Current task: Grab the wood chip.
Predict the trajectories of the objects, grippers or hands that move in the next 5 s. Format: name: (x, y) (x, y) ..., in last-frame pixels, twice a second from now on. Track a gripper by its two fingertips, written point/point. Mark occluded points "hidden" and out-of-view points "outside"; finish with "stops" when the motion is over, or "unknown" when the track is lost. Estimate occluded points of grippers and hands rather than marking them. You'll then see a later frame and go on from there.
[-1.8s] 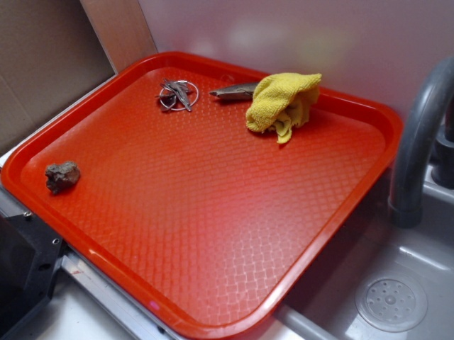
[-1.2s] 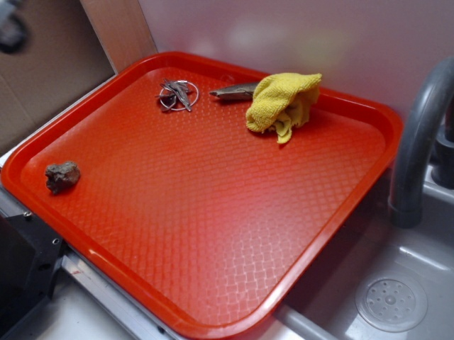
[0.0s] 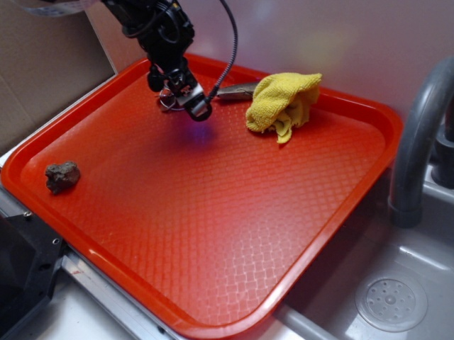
wood chip: (236, 91) (236, 91) (238, 91) (238, 91) (238, 92) (232, 95) (184, 117) stops
robot's right gripper: (193, 72)/(210, 98) (215, 69)/(230, 96) (233, 81)/(248, 109) (234, 82)/(248, 108) (233, 88)/(244, 105) (230, 92)/(239, 107) (168, 118)/(178, 128) (127, 87)/(137, 92) (116, 56)/(129, 63) (149, 81)/(176, 100) (157, 102)/(191, 114)

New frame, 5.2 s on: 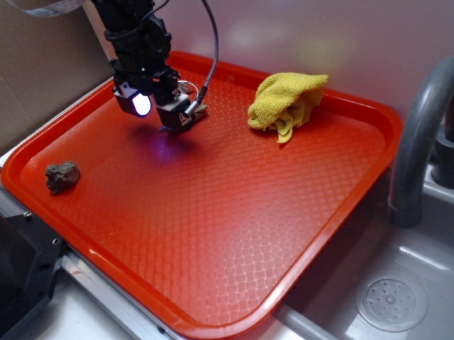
wood chip: (184, 117) (189, 115) (191, 112) (192, 110) (192, 110) (192, 110) (192, 110) (193, 113) (195, 114) (195, 113) (177, 122)
robot's right gripper: (152, 106)/(186, 116) (154, 110)/(188, 117) (162, 117)/(196, 125) (165, 117)/(198, 127) (163, 85)/(189, 104) (193, 97)/(211, 119) (194, 99)/(211, 123) (200, 103)/(215, 131) (204, 112)/(214, 128) (205, 114)/(214, 130) (198, 116)/(209, 131)

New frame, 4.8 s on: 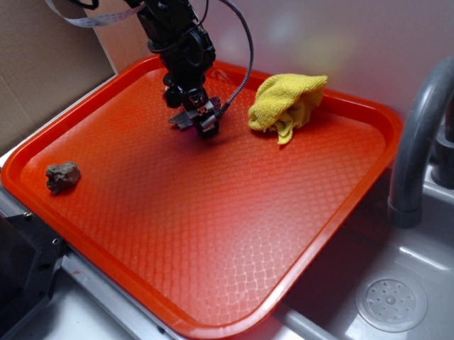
wood chip: (195, 113) (162, 134) (183, 148) (192, 154) (192, 154) (189, 153) (185, 153) stops
robot's right gripper: (204, 114)/(214, 130) (170, 107)/(183, 121) (146, 53)/(156, 57) (144, 55)/(156, 61) (152, 90)/(183, 100) (167, 129)/(201, 139) (173, 138)/(207, 148) (175, 151)/(210, 161) (177, 151)/(213, 161) (189, 151)/(223, 163) (199, 153)/(218, 160)

